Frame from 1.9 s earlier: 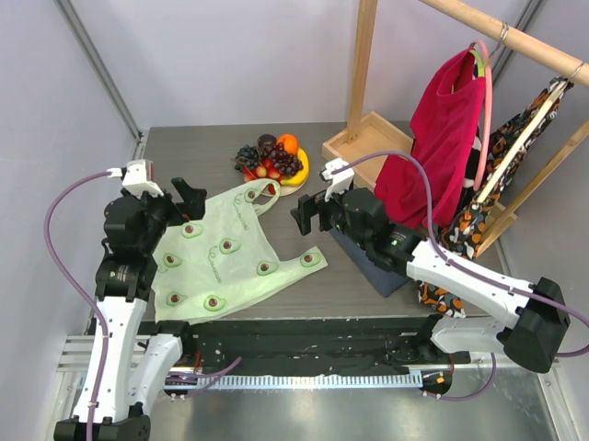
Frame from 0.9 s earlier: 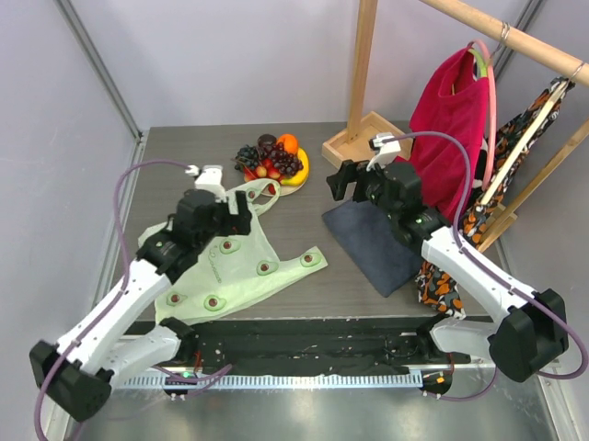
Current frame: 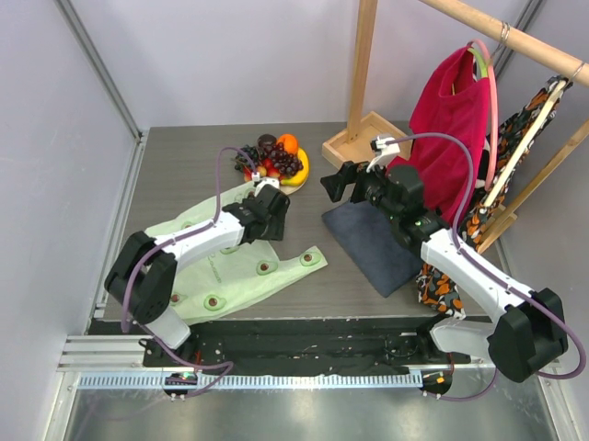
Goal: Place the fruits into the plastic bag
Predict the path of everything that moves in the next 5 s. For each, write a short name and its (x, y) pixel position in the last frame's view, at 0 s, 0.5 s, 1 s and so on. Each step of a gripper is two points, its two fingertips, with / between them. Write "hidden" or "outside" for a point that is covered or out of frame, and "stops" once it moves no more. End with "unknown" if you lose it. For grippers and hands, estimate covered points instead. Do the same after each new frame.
green avocado-print plastic bag: (219, 257) (221, 256) (224, 254) (215, 259) (224, 245) (207, 246) (204, 249) (190, 247) (190, 243) (181, 239) (176, 243)
robot's left gripper: (254, 230)/(275, 232) (257, 231)/(270, 231) (259, 233)/(261, 233) (252, 230)/(252, 230) (223, 216)/(224, 216) (194, 224)/(194, 224) (192, 224)/(192, 224) (168, 226)/(168, 226) (169, 211)/(169, 211) (149, 210)/(149, 210) (148, 211)/(148, 211)
robot's right gripper: (324, 178)/(350, 173) (323, 178)/(348, 172) (322, 179)/(348, 173) (321, 180)/(346, 173) (295, 191)/(316, 180) (260, 208)/(278, 197) (229, 234)/(244, 228) (242, 208)/(258, 206) (257, 197)/(278, 191) (278, 162)/(300, 157) (275, 160)/(291, 155)

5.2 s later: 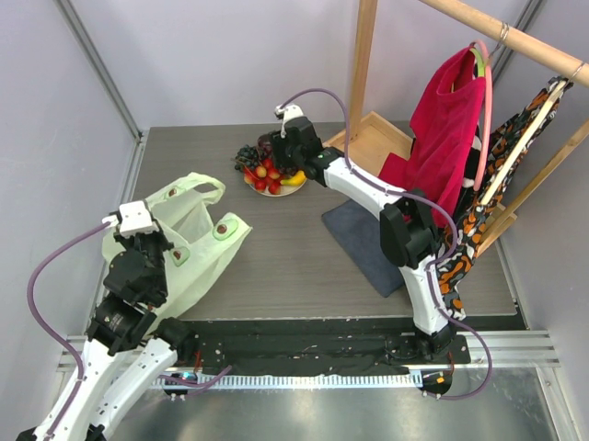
green avocado-print plastic bag: (177, 245) (161, 268) (161, 268) (161, 268) (161, 268) (166, 265) (187, 251) (174, 246) stops
robot's left gripper: (149, 211)/(149, 211) (148, 211)/(148, 211) (183, 205)/(212, 203) (195, 237)/(224, 233) (187, 250)/(212, 246) (197, 257)/(205, 256) (196, 223)/(196, 223) (176, 223)/(176, 223) (181, 226)/(181, 226) (185, 226)/(185, 226) (186, 226)/(186, 226)
robot's right gripper: (273, 158)/(287, 153) (257, 154)/(269, 150) (259, 167)/(271, 163) (267, 151)/(282, 146) (270, 156)/(285, 151) (272, 153)/(287, 147) (273, 151)/(289, 146) (251, 157)/(267, 150) (251, 155)/(262, 150) (254, 153)/(261, 149) (251, 150)/(258, 146)

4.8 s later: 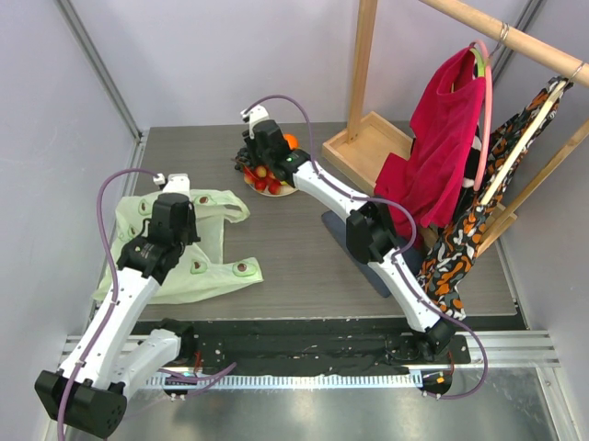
green avocado-print plastic bag: (174, 250) (174, 250) (174, 250) (174, 250) (174, 250) (174, 250) (175, 250) (190, 248) (214, 245) (236, 241) (238, 236)
black grape bunch: (247, 157) (247, 157) (247, 157) (246, 157) (244, 151) (242, 140) (239, 133) (245, 151) (255, 185) (263, 219) hidden
robot's left gripper: (186, 226)/(186, 226) (186, 226)/(187, 226) (186, 226)/(187, 226) (187, 225)/(187, 225) (187, 225)/(187, 225) (187, 225)/(187, 225) (188, 226)/(188, 226) (197, 222)/(197, 222) (220, 206)/(221, 206) (228, 208)/(228, 208) (227, 202)/(227, 202)
robot's right gripper: (252, 151)/(259, 148) (253, 153)/(259, 150) (255, 150)/(256, 149) (250, 146)/(250, 146) (242, 136)/(242, 136) (233, 117)/(233, 117) (231, 113)/(231, 113) (251, 99)/(251, 99) (277, 139)/(277, 139) (256, 183)/(256, 183) (252, 222)/(252, 222)

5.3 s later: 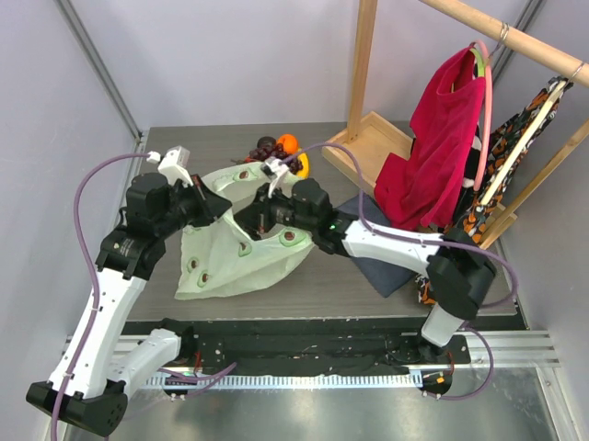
green avocado-print plastic bag: (239, 234) (214, 242) (210, 253) (203, 251) (194, 250) (187, 252) stops
robot's left gripper: (229, 202)/(229, 202) (222, 203)/(222, 203) (218, 211)/(218, 211) (200, 222)/(200, 222) (183, 223)/(183, 223) stops
robot's right gripper: (234, 217)/(234, 217) (202, 244)/(208, 239) (212, 246)/(226, 236) (236, 216)/(254, 203) (259, 186)/(279, 175) (281, 163)/(296, 159) (275, 154)/(287, 150) (281, 155)/(290, 152) (280, 155)/(288, 153) (280, 157)/(281, 157) (275, 143)/(275, 143)

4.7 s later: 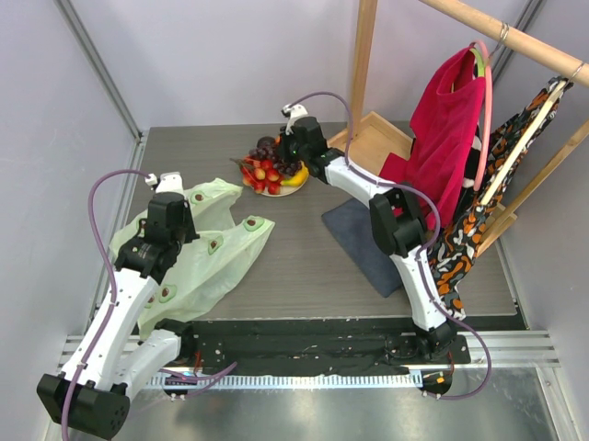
red grape bunch: (277, 159) (274, 150) (275, 143) (272, 166) (256, 193) (240, 214) (232, 196) (237, 209) hidden hidden hidden
robot's left gripper: (186, 224)/(186, 224) (186, 224)/(187, 224) (188, 224)/(188, 224) (189, 224)/(189, 224) (190, 223)/(190, 223) (191, 223)/(191, 223) (200, 223)/(200, 223) (197, 223)/(197, 223) (184, 219)/(185, 219) (188, 222)/(188, 222) (188, 222)/(188, 222)
robot's right gripper: (278, 151)/(278, 150) (273, 139)/(274, 138) (276, 125)/(277, 125) (274, 149)/(274, 148) (241, 192)/(242, 191) (240, 203)/(240, 202) (228, 178)/(229, 177) (233, 211)/(233, 210) (178, 251)/(178, 251) (197, 255)/(204, 251) (221, 231)/(234, 222)

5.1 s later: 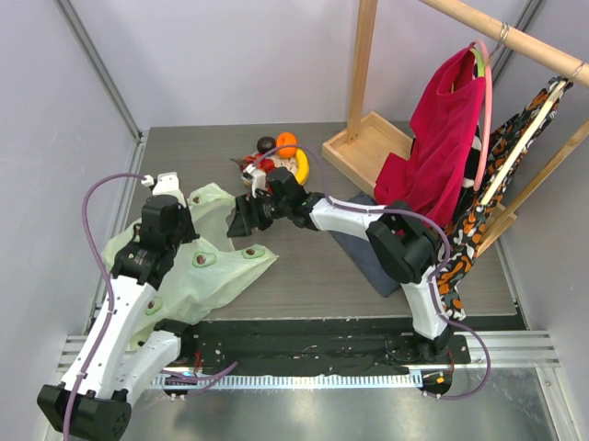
green avocado-print plastic bag: (182, 262) (182, 262) (182, 262) (189, 249) (210, 187) (196, 199) (198, 209) (202, 212) stops
red grape bunch: hidden hidden hidden hidden (214, 221) (192, 233) (198, 239) hidden hidden hidden hidden
robot's left gripper: (188, 222)/(188, 222) (189, 222)/(189, 222) (190, 222)/(190, 222) (193, 222)/(194, 222) (171, 204)/(171, 204) (155, 214)/(155, 214) (155, 220)/(155, 220) (148, 222)/(148, 222) (149, 221)/(150, 221) (153, 220)/(153, 220) (154, 220)/(154, 220)
robot's right gripper: (229, 234)/(243, 227) (231, 247)/(245, 241) (220, 257)/(229, 253) (233, 246)/(233, 246) (227, 176)/(227, 176) (222, 169)/(222, 169) (217, 182)/(221, 180) (239, 176)/(255, 166) (284, 153)/(305, 150) (295, 169)/(317, 167) (296, 166)/(315, 165)

